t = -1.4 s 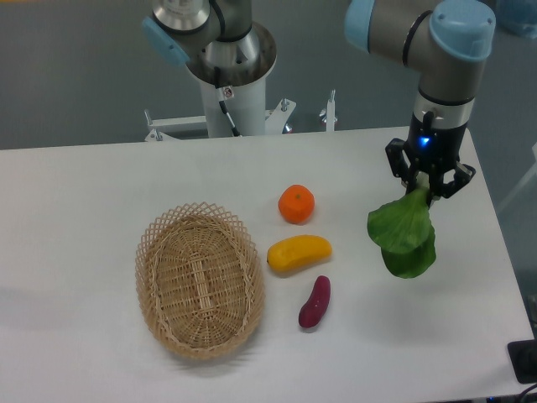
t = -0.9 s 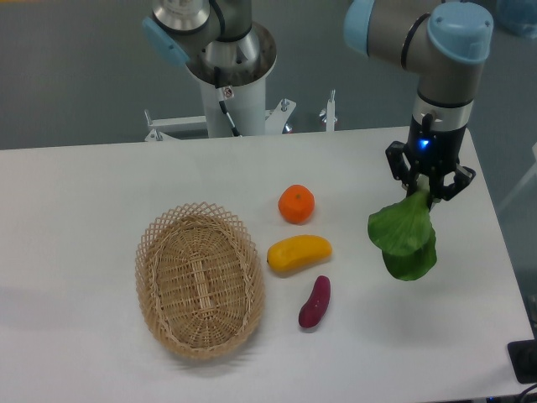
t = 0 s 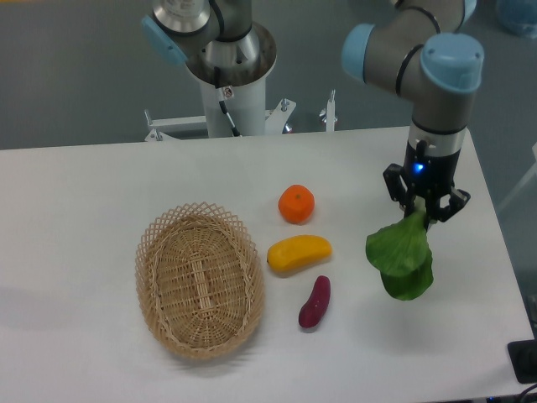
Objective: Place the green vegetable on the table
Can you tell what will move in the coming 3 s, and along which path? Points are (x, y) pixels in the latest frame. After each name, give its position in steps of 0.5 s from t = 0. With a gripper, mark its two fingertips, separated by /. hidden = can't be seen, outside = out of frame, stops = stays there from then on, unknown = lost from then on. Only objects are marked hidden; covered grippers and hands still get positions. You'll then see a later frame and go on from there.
green bok choy: (402, 251) (402, 273) (383, 294) (365, 300) (368, 302) stops
gripper: (427, 228)/(407, 219) (428, 249)/(409, 240) (413, 274)/(398, 264) (393, 280)/(378, 269) (408, 285)/(372, 258) (436, 281)/(394, 256) (482, 266)/(433, 243)

